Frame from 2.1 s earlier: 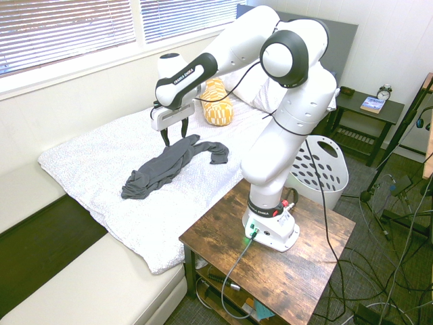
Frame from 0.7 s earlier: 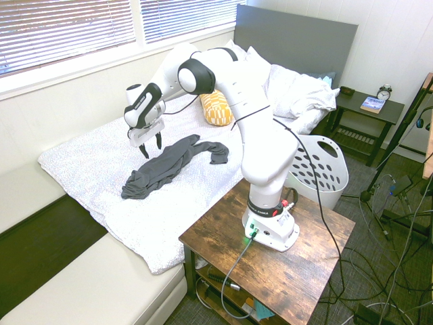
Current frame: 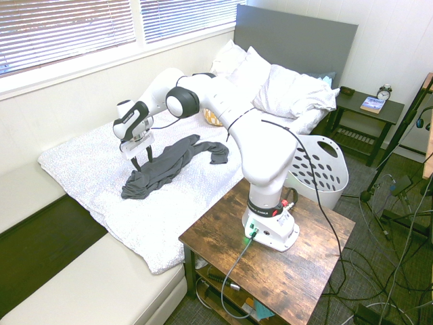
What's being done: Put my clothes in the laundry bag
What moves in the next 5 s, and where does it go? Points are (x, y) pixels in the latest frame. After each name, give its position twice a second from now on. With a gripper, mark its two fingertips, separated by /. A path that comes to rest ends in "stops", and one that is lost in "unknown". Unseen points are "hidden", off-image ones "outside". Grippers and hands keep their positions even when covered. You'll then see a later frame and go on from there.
dark gray long-sleeved shirt: (169, 165) (169, 165) (169, 165) (169, 165) (169, 165) (169, 165) (170, 165) (170, 164) (169, 163) (170, 148) (181, 133)
robot gripper: (140, 171)/(151, 162) (133, 180)/(145, 171) (133, 185)/(143, 174) (137, 188)/(145, 176) (138, 191)/(146, 179) (138, 191)/(144, 183) (139, 189)/(142, 184) (139, 183)/(141, 181) (138, 177)/(140, 175) (146, 134)/(149, 132) (165, 94)/(168, 93)

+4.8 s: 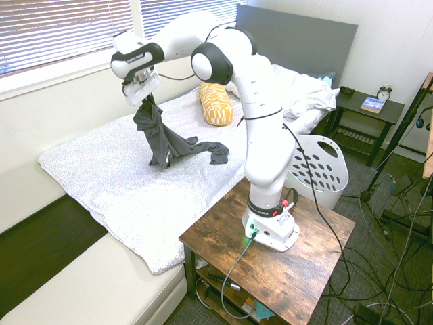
dark gray long-sleeved shirt: (171, 139) (195, 123) (218, 107) (242, 117) (266, 131) (282, 145) (281, 161) (273, 169) stops
robot gripper: (151, 108)/(154, 107) (187, 72)/(190, 71) (224, 37)/(227, 35) (257, 59)/(260, 58) (290, 91)/(292, 90) (312, 122)/(314, 120) (306, 147)/(309, 145) (293, 157)/(304, 147) (278, 147)/(292, 135) (252, 147)/(263, 134) (236, 149)/(245, 136)

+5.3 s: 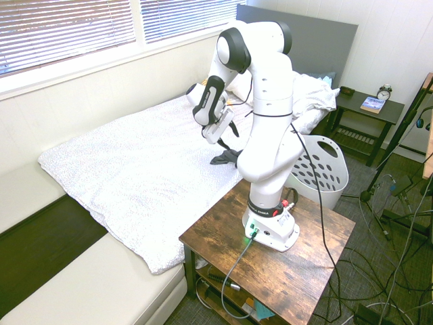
dark gray long-sleeved shirt: (271, 170) (271, 170) (271, 170) (271, 170) (271, 170) (271, 169) (269, 164) (262, 141) (286, 150) (310, 159) (315, 174)
robot gripper: (229, 150)/(238, 137) (246, 157)/(255, 144) (250, 164)/(259, 152) (250, 165)/(257, 155) (251, 161)/(254, 157) (251, 155)/(253, 153) (251, 145)/(253, 143) (259, 108)/(261, 107) (288, 119)/(290, 117) (318, 129)/(320, 127) (326, 145)/(331, 141)

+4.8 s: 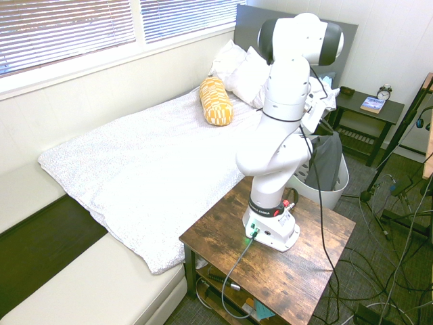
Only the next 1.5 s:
dark gray long-sleeved shirt: (321, 162) (309, 185) hidden hidden
robot gripper: (332, 134)/(334, 132) (310, 155)/(320, 147) (261, 148)/(275, 137) (201, 145)/(216, 136)

